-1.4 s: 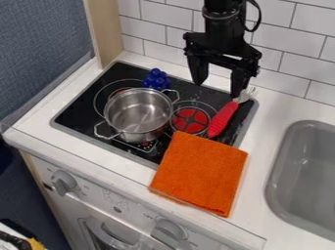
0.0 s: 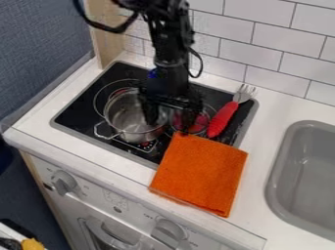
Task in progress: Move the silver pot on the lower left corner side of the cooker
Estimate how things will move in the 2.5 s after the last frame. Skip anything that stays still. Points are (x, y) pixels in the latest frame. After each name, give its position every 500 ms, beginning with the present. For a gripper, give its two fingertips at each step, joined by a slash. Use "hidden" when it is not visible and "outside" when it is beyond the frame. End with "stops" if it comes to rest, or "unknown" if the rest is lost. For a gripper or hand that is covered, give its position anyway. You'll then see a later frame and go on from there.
silver pot: (138, 115) (139, 114) (136, 92) (108, 97) (81, 102) (83, 103)
black robot gripper: (151, 124)/(185, 133) (160, 126)/(174, 132) (163, 99)/(171, 101) (133, 102)/(141, 105) (103, 104)/(112, 109) (102, 108)/(123, 111)

